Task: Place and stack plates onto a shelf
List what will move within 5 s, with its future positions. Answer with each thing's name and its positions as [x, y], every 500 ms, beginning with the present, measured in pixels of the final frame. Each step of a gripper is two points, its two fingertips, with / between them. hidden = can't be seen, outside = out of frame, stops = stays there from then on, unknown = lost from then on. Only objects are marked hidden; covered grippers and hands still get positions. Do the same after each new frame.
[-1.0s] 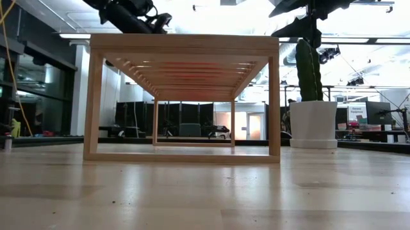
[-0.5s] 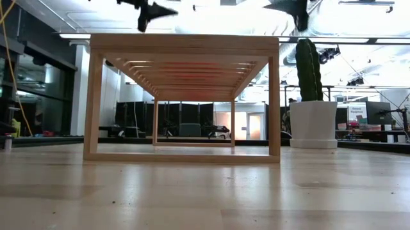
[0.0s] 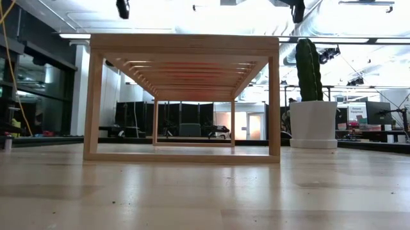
robot's left gripper: outside outside [115, 19]/[115, 19] [115, 22]/[115, 22] [115, 22]/[115, 22] [113, 22]/[113, 22] [99, 15]/[99, 15] [97, 17]/[97, 17] stops
robot's right gripper: outside outside outside [316, 5]/[316, 5] [334, 26]/[334, 26] [334, 47]/[334, 47] stops

